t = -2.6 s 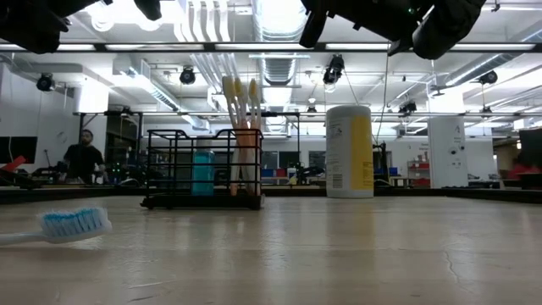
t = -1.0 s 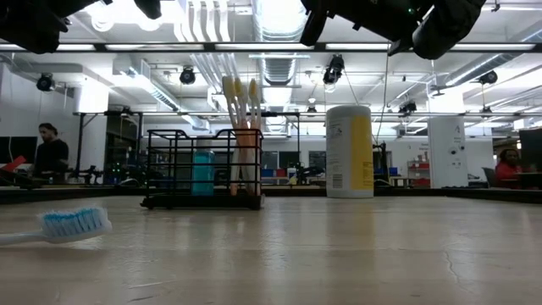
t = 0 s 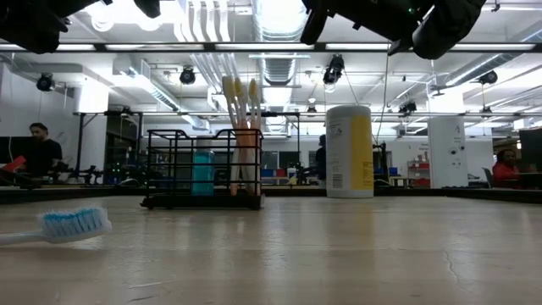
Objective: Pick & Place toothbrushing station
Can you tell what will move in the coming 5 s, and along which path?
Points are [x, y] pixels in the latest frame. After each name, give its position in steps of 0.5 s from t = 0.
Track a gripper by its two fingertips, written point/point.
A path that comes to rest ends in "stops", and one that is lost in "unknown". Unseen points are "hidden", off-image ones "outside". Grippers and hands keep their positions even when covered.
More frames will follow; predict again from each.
orange and white toothbrush: hidden hidden hidden [252, 36] [254, 33] [253, 43] [243, 72] [245, 98] [247, 109] stops
robot's left gripper: outside outside outside outside outside outside [229, 21]/[230, 19] [232, 40]/[232, 39] [238, 58]/[239, 57] [237, 60]/[238, 59] [231, 77]/[232, 77]

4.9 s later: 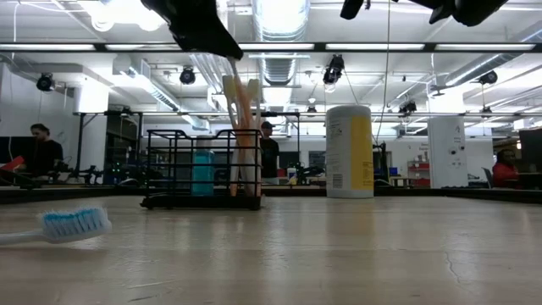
orange and white toothbrush: [246, 110] [252, 110] [254, 100] [256, 108] [266, 134] stops
black wire caddy: [203, 169] [205, 169] [219, 169] stops
small blue mouthwash bottle: [202, 167] [204, 165] [218, 167] [221, 167] [212, 167] stops
robot's left gripper: [232, 74]/[233, 73] [247, 61]/[248, 60] [245, 43]/[246, 41] [249, 51]/[250, 50] [258, 78]/[259, 77] [258, 74]/[259, 73] [258, 73]/[261, 70] [259, 42]/[262, 40] outside [211, 23]/[211, 21] [209, 89]/[209, 89]

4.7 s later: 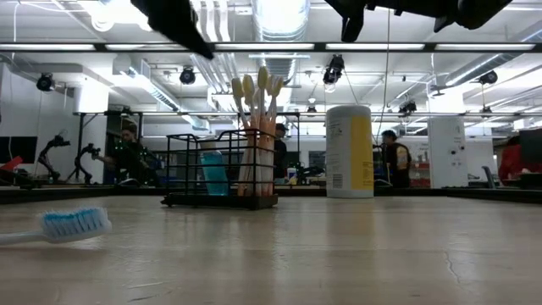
small blue mouthwash bottle: [213, 167] [213, 167] [213, 167] [213, 167] [213, 167] [214, 167] [216, 167] [220, 167] [225, 167] stops
robot's left gripper: [207, 55]/[206, 55] [215, 97]/[215, 97] [211, 104]/[211, 104] [208, 107]/[208, 107] [200, 122]/[200, 122] [204, 123]/[204, 123] [207, 129]/[207, 129] [212, 125]/[212, 125] [224, 107]/[224, 107] [233, 32]/[234, 32] outside

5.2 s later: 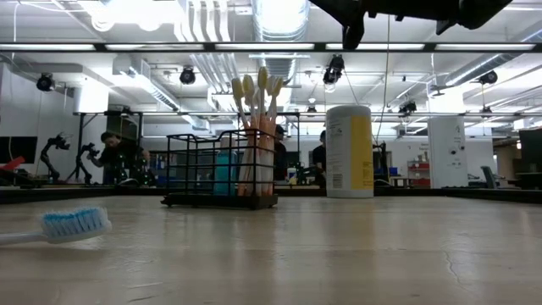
robot's left gripper: outside outside outside [147, 49]/[147, 49] [96, 88]/[96, 88] [87, 72]/[88, 71] [88, 71]/[88, 70] [91, 71]/[91, 70] stops
robot's right gripper: outside outside outside outside outside [307, 27]/[304, 45] [287, 50]/[287, 68] [357, 32]/[347, 52] [382, 41]/[373, 58] [402, 63]/[393, 77] [416, 86]/[406, 101]

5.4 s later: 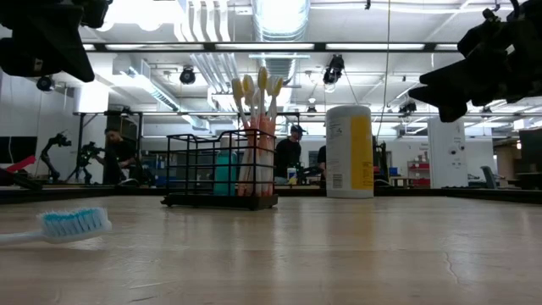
robot's left gripper: [93, 71]/[93, 71] [93, 71]/[93, 70] [65, 71]/[65, 70] outside outside outside outside outside outside outside outside

